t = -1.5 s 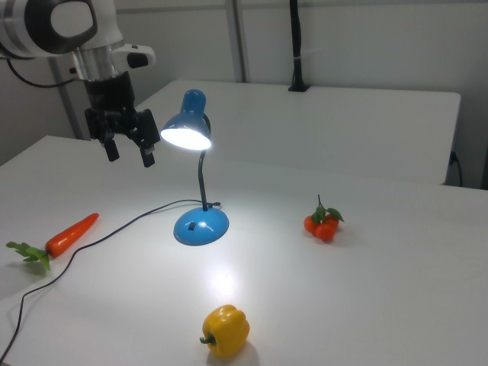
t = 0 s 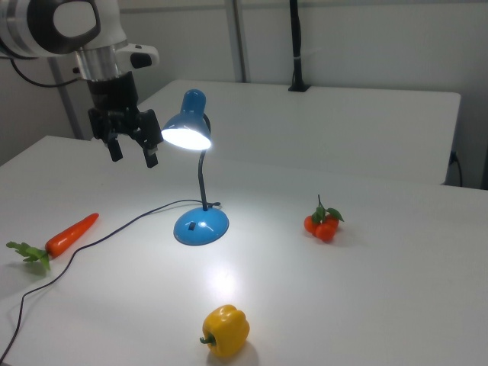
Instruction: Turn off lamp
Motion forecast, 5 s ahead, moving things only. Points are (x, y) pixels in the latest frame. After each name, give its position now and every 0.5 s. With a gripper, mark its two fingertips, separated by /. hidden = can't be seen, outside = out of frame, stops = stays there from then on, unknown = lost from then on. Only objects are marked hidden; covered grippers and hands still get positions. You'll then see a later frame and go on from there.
robot gripper: (118, 159)/(152, 165) (125, 164)/(147, 168) (133, 169)/(143, 171) (139, 170)/(144, 170) (154, 187)/(158, 187) (169, 204)/(173, 204) (184, 222)/(188, 222) (188, 226)/(192, 227) stops

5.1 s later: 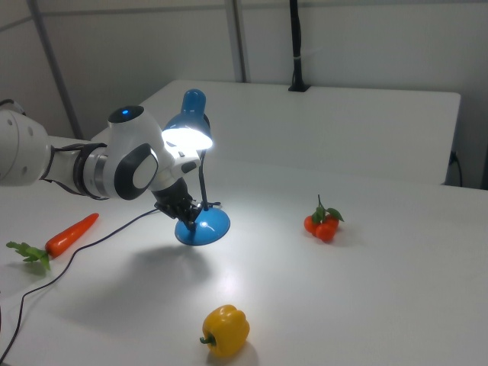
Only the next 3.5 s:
robot gripper: (190, 229)/(194, 230) (190, 229)/(194, 230) (187, 231)/(191, 232) (184, 233)/(188, 234) (180, 233)/(184, 235) (160, 206)/(165, 207) (141, 179)/(146, 179) (129, 162)/(134, 162)

